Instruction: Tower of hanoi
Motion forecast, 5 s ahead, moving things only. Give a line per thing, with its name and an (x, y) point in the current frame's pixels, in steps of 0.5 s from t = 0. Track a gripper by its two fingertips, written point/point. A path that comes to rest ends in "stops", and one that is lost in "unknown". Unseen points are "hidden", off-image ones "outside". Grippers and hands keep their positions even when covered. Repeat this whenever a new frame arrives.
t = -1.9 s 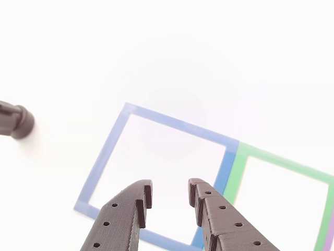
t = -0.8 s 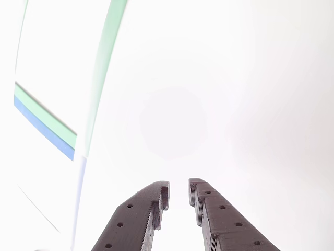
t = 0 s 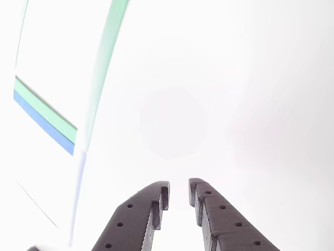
small blue cube: hidden hidden hidden (324, 27) (281, 129) (221, 128) (165, 134) (128, 167) (107, 186) (102, 182) (114, 192)
green block: hidden hidden hidden (320, 34) (276, 137) (218, 138) (165, 146) (131, 182) (112, 205) (109, 205) (120, 216)
robot gripper: (166, 182)/(192, 179) (166, 182)/(192, 179) (166, 182)/(192, 179) (166, 182)/(192, 179) (155, 182)/(192, 179) (95, 184)/(192, 179) (42, 188)/(192, 179) (14, 194)/(192, 179) (9, 196)/(192, 179) stops

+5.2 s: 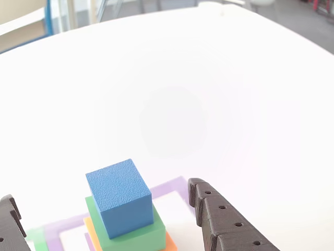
small blue cube: (120, 199) (153, 206) (162, 202) (162, 195) (164, 191) stops
green block: (125, 222) (155, 230) (165, 227) (165, 220) (167, 220) (182, 232) (216, 203) (261, 187) (306, 172) (333, 156) (333, 130)
robot gripper: (9, 196)/(192, 179) (19, 193)/(192, 179) (38, 187)/(192, 179) (102, 181)/(195, 179) (131, 180)/(196, 179) stops

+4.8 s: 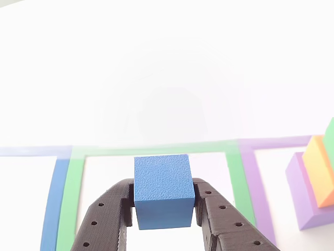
small blue cube: (164, 191) (164, 191) (163, 191) (163, 191) (166, 214) (164, 226) (140, 168) (103, 152) (69, 198) (48, 226) hidden
green block: (333, 145) (333, 106) hidden hidden hidden (322, 163) (267, 123) (199, 102) (167, 132) (138, 160) (114, 187)
robot gripper: (131, 180)/(196, 179) (131, 180)/(196, 179) (110, 180)/(195, 179) (89, 181)/(195, 179) (73, 182)/(194, 179) (106, 182)/(192, 179) (163, 182)/(192, 179) (138, 183)/(192, 179) (74, 186)/(192, 179) (30, 190)/(192, 179) (15, 194)/(192, 179)

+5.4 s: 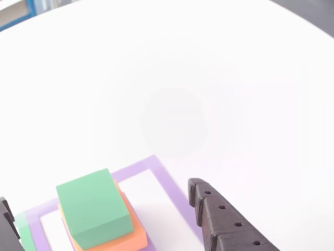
small blue cube: hidden hidden hidden hidden hidden hidden hidden (112, 246) (163, 187) (223, 156) (283, 198)
green block: (95, 209) (121, 196) (128, 191) (137, 188) (146, 184) (152, 181) stops
robot gripper: (3, 198)/(192, 179) (3, 198)/(192, 179) (9, 196)/(192, 179) (45, 190)/(193, 179) (80, 184)/(194, 179) (109, 180)/(195, 179) stops

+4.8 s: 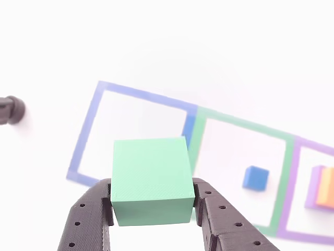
small blue cube: (256, 178) (325, 227) hidden hidden hidden hidden hidden (270, 216) (212, 110) (172, 148) (132, 186)
green block: (152, 181) (152, 181) (152, 181) (152, 181) (152, 185) (153, 200) (140, 208) (103, 196) (98, 102) hidden hidden
robot gripper: (109, 180)/(195, 179) (109, 180)/(195, 179) (109, 180)/(195, 179) (109, 180)/(195, 179) (102, 180)/(194, 179) (83, 181)/(192, 179) (92, 182)/(192, 179) (149, 181)/(192, 179) (158, 181)/(192, 179) (103, 186)/(192, 179) (49, 190)/(192, 179)

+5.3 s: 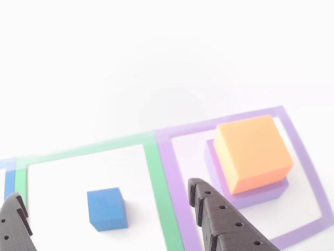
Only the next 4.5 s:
small blue cube: (108, 209) (118, 200) (129, 198) (136, 195) (142, 192) (163, 190) stops
green block: hidden hidden hidden hidden hidden hidden hidden (1, 227) (62, 162) (123, 96)
robot gripper: (16, 193)/(192, 179) (16, 193)/(192, 179) (22, 191)/(192, 179) (34, 189)/(192, 179) (47, 186)/(192, 179) (104, 180)/(193, 179) (131, 180)/(194, 179) stops

